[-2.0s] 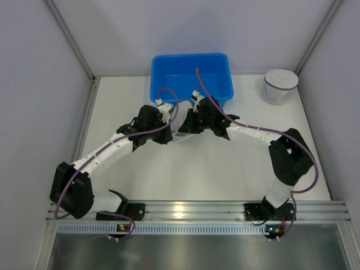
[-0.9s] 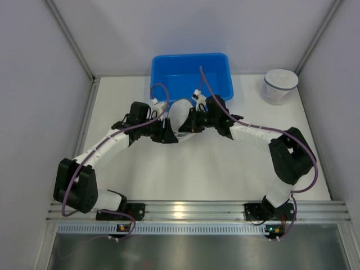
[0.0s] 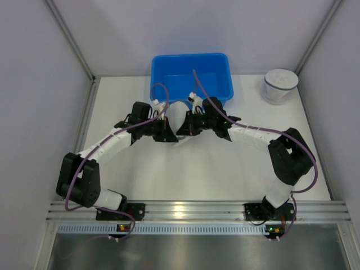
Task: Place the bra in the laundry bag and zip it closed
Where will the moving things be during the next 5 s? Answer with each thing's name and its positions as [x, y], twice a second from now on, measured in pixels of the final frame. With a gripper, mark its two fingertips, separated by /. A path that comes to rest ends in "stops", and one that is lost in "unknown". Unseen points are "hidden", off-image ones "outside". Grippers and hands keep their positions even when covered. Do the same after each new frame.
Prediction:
white mesh laundry bag: [179, 122] [179, 123] [179, 123] [180, 126] [177, 129] [180, 131] [180, 132] stops
robot's left gripper: [178, 141]/[178, 141] [177, 146]/[177, 146] [185, 140]/[185, 140] [185, 143]/[185, 143] [171, 145]/[171, 145] [183, 148]/[183, 148] [186, 145]/[186, 145] [177, 150]/[177, 150] [187, 147]/[187, 147] [181, 149]/[181, 149] [185, 147]/[185, 147]
robot's right gripper: [177, 133]/[177, 133] [179, 127]/[187, 126] [184, 129]/[189, 131] [183, 136]/[184, 136] [187, 132]/[188, 132] [189, 133]/[195, 136] [189, 138]/[189, 138] [190, 131]/[195, 134] [185, 138]/[191, 141] [188, 132]/[188, 132] [190, 129]/[197, 132]

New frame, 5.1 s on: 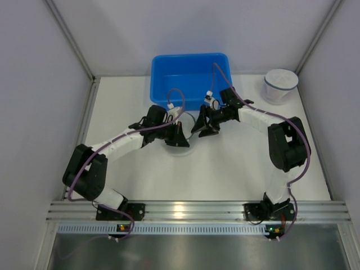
white mesh laundry bag: [181, 133] [181, 136] [183, 134] [181, 132] [181, 132] [182, 130] [185, 130] [187, 132] [187, 134] [191, 135] [197, 135]
robot's left gripper: [189, 146]/[189, 146] [191, 146]/[191, 146] [180, 150]/[180, 150] [188, 143]/[188, 143] [187, 147]/[187, 147] [172, 151]/[172, 151] [187, 143]/[187, 143] [194, 144]/[194, 144] [182, 148]/[182, 148] [182, 144]/[182, 144] [188, 138]/[188, 138]
robot's right gripper: [191, 132]/[198, 136] [190, 132]/[191, 133] [187, 122]/[192, 125] [192, 129]/[197, 132] [190, 134]/[190, 134] [190, 121]/[195, 125] [192, 126]/[197, 130] [189, 132]/[192, 134] [191, 133]/[191, 134] [191, 127]/[197, 132] [200, 125]/[208, 131]

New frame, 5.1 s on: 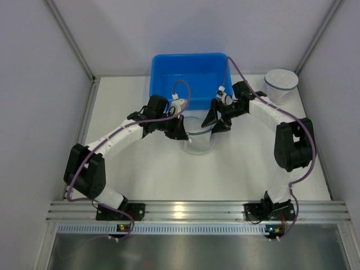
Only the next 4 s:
white mesh laundry bag: [199, 135] [198, 135] [198, 135] [199, 134] [217, 131] [251, 125] [265, 122] [277, 119] [289, 116]
robot's left gripper: [188, 138]/[188, 138] [188, 138]/[188, 138] [191, 140]/[191, 140] [187, 140]/[187, 140] [179, 135]/[184, 136] [172, 127]/[183, 133] [172, 124]/[183, 130] [169, 123]/[181, 128] [152, 123]/[166, 123]
robot's right gripper: [202, 127]/[211, 132] [207, 126]/[217, 134] [194, 128]/[202, 136] [200, 130]/[200, 130] [203, 129]/[204, 129] [250, 123]/[250, 124] [280, 123]/[280, 123] [288, 114]/[289, 125] [293, 110]/[302, 123]

